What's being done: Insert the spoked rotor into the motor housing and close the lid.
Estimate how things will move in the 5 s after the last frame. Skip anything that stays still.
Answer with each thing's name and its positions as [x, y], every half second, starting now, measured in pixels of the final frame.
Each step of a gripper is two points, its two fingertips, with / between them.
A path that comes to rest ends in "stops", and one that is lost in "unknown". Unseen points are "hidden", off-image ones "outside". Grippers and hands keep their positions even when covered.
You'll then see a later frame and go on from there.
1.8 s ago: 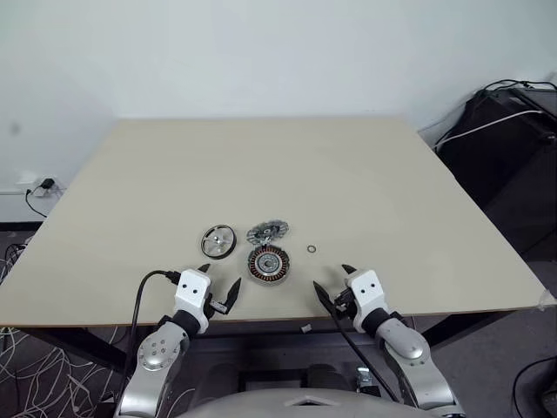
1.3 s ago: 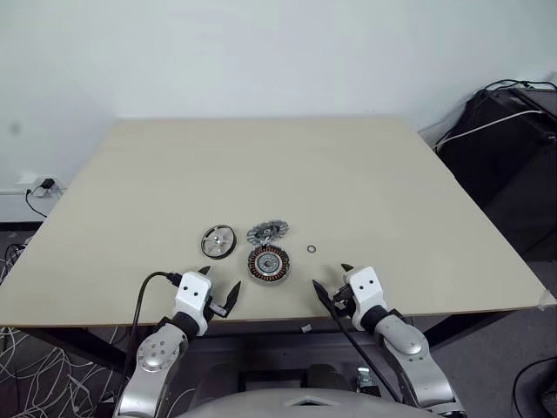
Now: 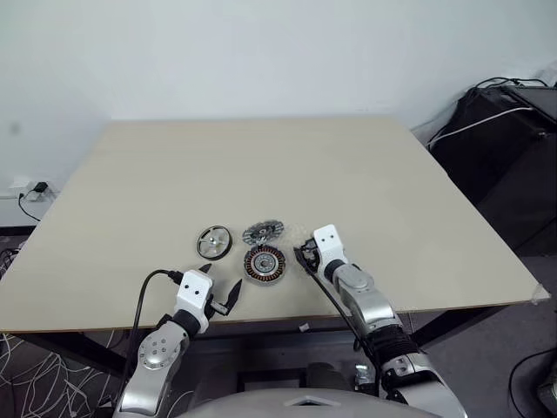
small metal washer: [307, 249] hidden [286, 246] [275, 253] [264, 259] hidden hidden hidden hidden hidden hidden
right gripper: [294, 248]/[311, 240] [300, 250]/[308, 244] [283, 249]/[290, 242] [272, 256]/[278, 250] [261, 262]/[267, 257] [260, 262]/[266, 257] [258, 262]/[265, 257] [256, 262]/[264, 258] [256, 262]/[264, 257] [255, 257]/[264, 250] [257, 255]/[264, 247]

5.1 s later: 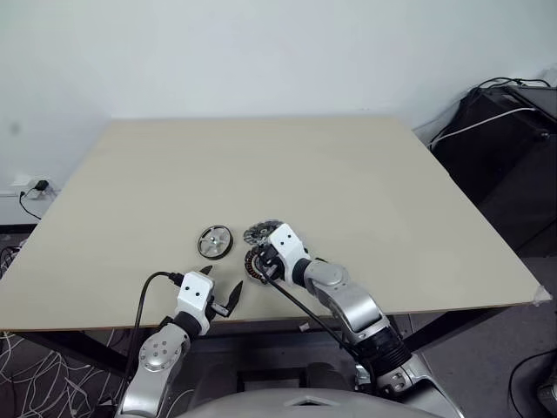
spoked rotor: [217, 242] [217, 242] [217, 242] [217, 242] [217, 242] [218, 241] [225, 239] [224, 239] [223, 236] [218, 216] [266, 248]
left gripper: [212, 266]/[243, 280] [214, 266]/[245, 281] [209, 264]/[240, 277] [185, 256]/[218, 259] [191, 249]/[221, 246] [190, 243]/[221, 245] [195, 245]/[232, 245] [212, 238]/[223, 235] [213, 236]/[217, 233] [205, 218]/[208, 215] [251, 247]/[254, 244]
right gripper: [258, 255]/[265, 247] [260, 262]/[266, 256] [270, 262]/[275, 258] [279, 256]/[283, 253] [285, 259]/[289, 256] [285, 257]/[289, 254] [285, 257]/[289, 254] [285, 258]/[288, 255] [285, 259]/[288, 256] [285, 261]/[289, 259] [293, 264]/[296, 262]

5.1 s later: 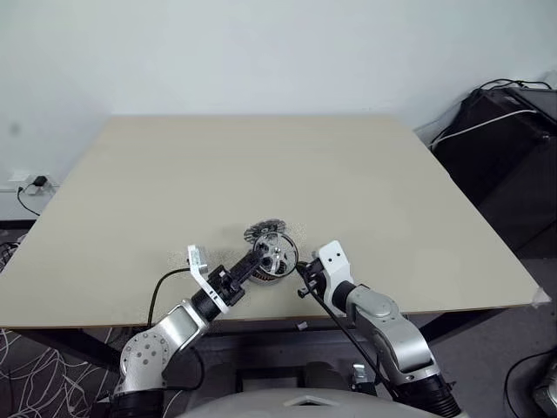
spoked rotor: [276, 254] [272, 261] [272, 260] [272, 259] [272, 279] [264, 279] [259, 279] stops
round gray motor lid: [265, 232] [265, 232] [265, 232] [266, 231] [263, 236] [273, 242] [287, 251] stops
left gripper: [260, 253]/[263, 250] [262, 259]/[264, 255] [261, 258]/[264, 254] [262, 258]/[265, 253] [265, 250]/[267, 244] [256, 245]/[258, 239] [247, 238]/[249, 231] [238, 246]/[239, 240] [227, 264]/[229, 259] [219, 279]/[221, 274] [223, 279]/[225, 274]
right gripper: [294, 265]/[298, 262] [293, 266]/[296, 263] [293, 268]/[296, 265] [292, 270]/[296, 267] [297, 283]/[299, 280] [297, 283]/[299, 280] [297, 283]/[299, 280] [297, 286]/[299, 282] [297, 291]/[299, 286] [294, 296]/[301, 290] [278, 292]/[292, 280]

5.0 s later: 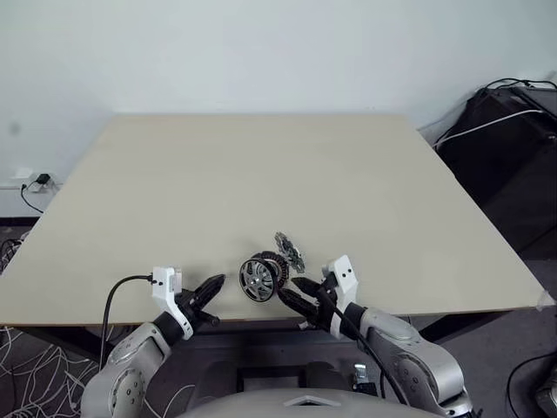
spoked rotor: [259, 280] [259, 280] [257, 280] [256, 278] [252, 270] [257, 269] [261, 267] [266, 268] [268, 273] stops
right gripper: [278, 292]/[292, 280] [271, 291]/[285, 280] [266, 290]/[278, 281] [264, 287]/[270, 282] [263, 280]/[265, 277] [267, 277]/[269, 274] [270, 274]/[272, 270] [276, 273]/[278, 269] [283, 283]/[285, 278] [274, 263]/[278, 260] [270, 264]/[273, 260]

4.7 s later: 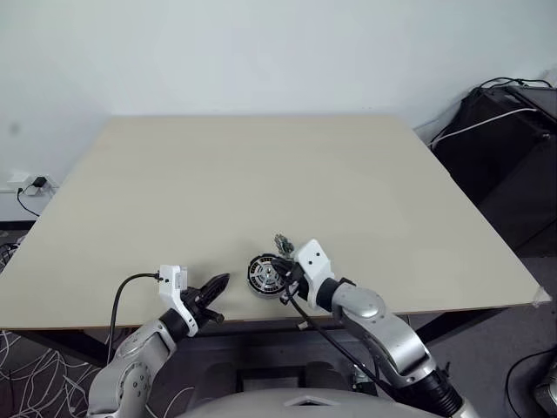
round gray motor lid: [290, 253] [290, 253] [290, 253] [290, 253] [293, 253] [295, 250] [299, 251] [303, 253] [307, 255] hidden hidden
left gripper: [228, 278]/[230, 273] [227, 277]/[229, 273] [226, 277]/[228, 273] [231, 287]/[233, 284] [236, 292]/[238, 293] [237, 291]/[239, 294] [238, 292]/[240, 294] stops
right gripper: [271, 262]/[274, 259] [269, 265]/[273, 261] [268, 267]/[272, 263] [271, 273]/[275, 269] [276, 278]/[279, 272] [277, 279]/[281, 271] [275, 276]/[279, 269] [271, 274]/[276, 267] [268, 271]/[272, 266] [249, 247]/[253, 243] [279, 232]/[283, 228]

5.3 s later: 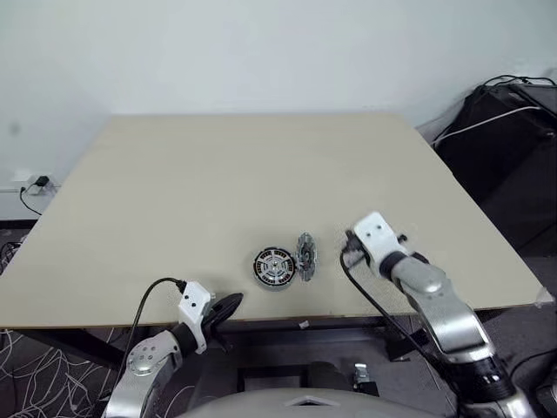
round gray motor lid: [305, 256] [305, 256] [279, 260] [273, 266] [272, 266] [271, 266] stops
right gripper: [345, 235]/[349, 231] [313, 259]/[316, 255] [279, 261]/[282, 258] [270, 265]/[272, 261] [265, 267]/[271, 258] [260, 276]/[273, 254] [259, 276]/[274, 251] [259, 272]/[274, 250] stops

